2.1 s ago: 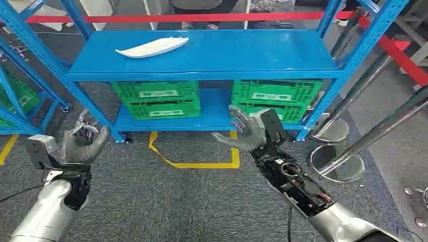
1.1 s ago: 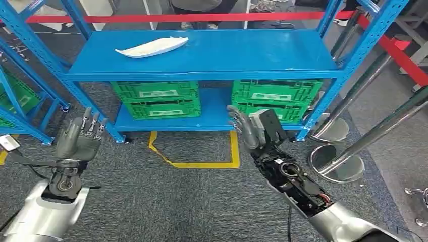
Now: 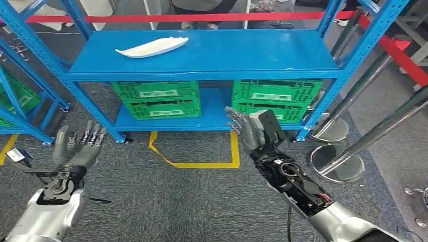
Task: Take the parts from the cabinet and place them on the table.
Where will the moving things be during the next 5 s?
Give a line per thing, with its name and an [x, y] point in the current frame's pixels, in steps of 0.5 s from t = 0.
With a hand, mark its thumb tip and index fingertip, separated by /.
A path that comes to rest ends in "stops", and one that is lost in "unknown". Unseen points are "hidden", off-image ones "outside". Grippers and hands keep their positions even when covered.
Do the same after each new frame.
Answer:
left robot hand: [66, 127]/[90, 122] [58, 119]/[78, 113] [58, 112]/[56, 106] [49, 111]/[32, 104] [36, 113]/[13, 105] [29, 112]/[3, 103] [24, 111]/[1, 104] [41, 108]/[18, 99] [48, 107]/[41, 105] [47, 112]/[57, 108] [45, 122]/[60, 110]
right robot hand: [243, 116]/[226, 108] [254, 118]/[236, 112] [260, 120]/[243, 113] [261, 121]/[243, 114] [260, 122]/[241, 114] [261, 118]/[241, 111] [261, 120]/[242, 113] [256, 118]/[238, 110] [246, 118]/[237, 108] [236, 122]/[237, 108] [233, 124]/[236, 108]

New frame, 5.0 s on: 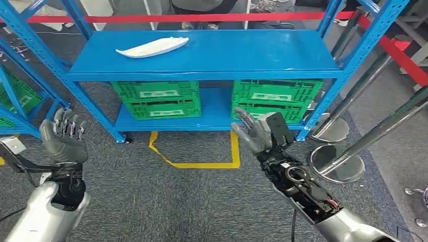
white curved plastic part: [152, 47] [152, 47] [152, 47] [153, 49] [145, 54] [130, 61] [134, 67] [121, 75] [126, 82] [117, 91] [107, 100]
left robot hand: [45, 122]/[60, 110] [46, 121]/[61, 110] [47, 120]/[62, 109] [49, 120]/[63, 110] [50, 122]/[63, 112] [46, 125]/[60, 115] [47, 126]/[60, 115] [42, 128]/[56, 117] [35, 129]/[49, 119] [28, 131]/[42, 120] [21, 133]/[36, 122]
right robot hand: [233, 124]/[236, 108] [249, 117]/[237, 108] [250, 118]/[237, 108] [251, 118]/[238, 110] [251, 119]/[236, 111] [247, 119]/[234, 111] [234, 123]/[232, 111] [216, 134]/[230, 109] [208, 134]/[225, 107] [205, 128]/[221, 99] [203, 121]/[217, 91]

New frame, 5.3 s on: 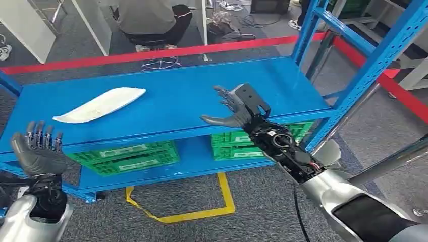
white curved plastic part: [102, 105] [108, 119] [104, 128] [114, 129] [115, 129] [126, 128] [153, 124] [187, 120] [200, 121] stops
left robot hand: [17, 134]/[32, 123] [14, 138]/[30, 125] [17, 132]/[33, 120] [14, 130]/[30, 119] [16, 130]/[32, 118] [19, 128]/[34, 116] [23, 126]/[39, 113] [29, 124]/[45, 110] [44, 122]/[59, 107] [40, 122]/[56, 106] [38, 121]/[54, 106]
right robot hand: [201, 117]/[215, 87] [199, 120]/[209, 89] [203, 115]/[213, 84] [205, 106]/[210, 88] [224, 96]/[212, 88] [228, 97]/[215, 91] [235, 98]/[220, 91] [242, 99]/[225, 91] [250, 101]/[238, 94] [229, 109]/[233, 95] [228, 129]/[223, 105]

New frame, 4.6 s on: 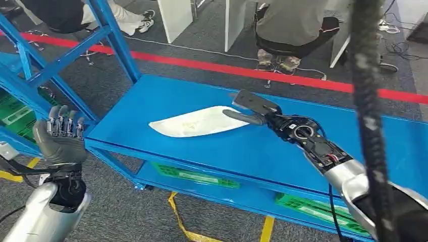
white curved plastic part: [201, 122] [202, 122] [204, 123] [206, 124] [206, 124] [208, 124] [209, 118] [210, 113] [208, 109] [204, 107] [201, 104]
left robot hand: [39, 122]/[55, 106] [37, 121]/[53, 106] [37, 120]/[53, 106] [37, 121]/[53, 106] [36, 121]/[52, 106] [36, 122]/[52, 108] [36, 123]/[52, 108] [35, 122]/[51, 107] [36, 124]/[49, 110] [50, 123]/[48, 110] [64, 122]/[48, 110]
right robot hand: [223, 112]/[231, 96] [229, 134]/[221, 108] [231, 150]/[213, 121] [231, 153]/[212, 126] [232, 151]/[213, 125] [232, 137]/[225, 121] [230, 131]/[226, 115] [227, 126]/[225, 111] [218, 120]/[225, 107] stops

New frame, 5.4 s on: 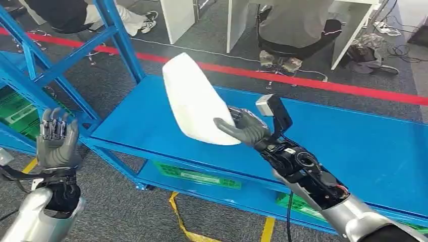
white curved plastic part: [198, 102] [200, 97] [202, 92] [201, 90] [204, 90] [205, 90] [200, 91] [199, 92] [190, 94] [185, 97] [182, 98]
left robot hand: [75, 122]/[47, 110] [72, 122]/[44, 111] [70, 123]/[41, 112] [68, 123]/[39, 112] [68, 123]/[39, 112] [67, 122]/[38, 112] [62, 117]/[32, 107] [56, 116]/[23, 106] [48, 116]/[13, 107] stops
right robot hand: [215, 120]/[228, 108] [217, 117]/[231, 105] [220, 115]/[235, 102] [220, 115]/[235, 100] [222, 114]/[237, 100] [224, 115]/[239, 100] [222, 118]/[237, 103] [219, 120]/[234, 104] [212, 122]/[227, 105] [209, 124]/[223, 107] [207, 126]/[221, 108]

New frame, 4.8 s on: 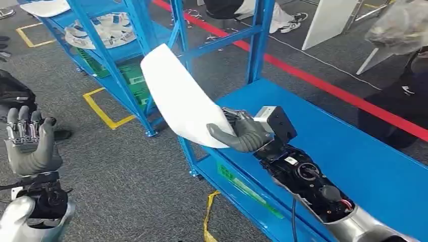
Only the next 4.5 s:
left robot hand: [50, 119]/[13, 109] [52, 117]/[16, 106] [55, 116]/[20, 105] [54, 114]/[18, 103] [51, 113]/[16, 103] [56, 111]/[21, 101] [57, 111]/[22, 101] [55, 112]/[21, 102] [64, 111]/[30, 101] [61, 112]/[27, 101]

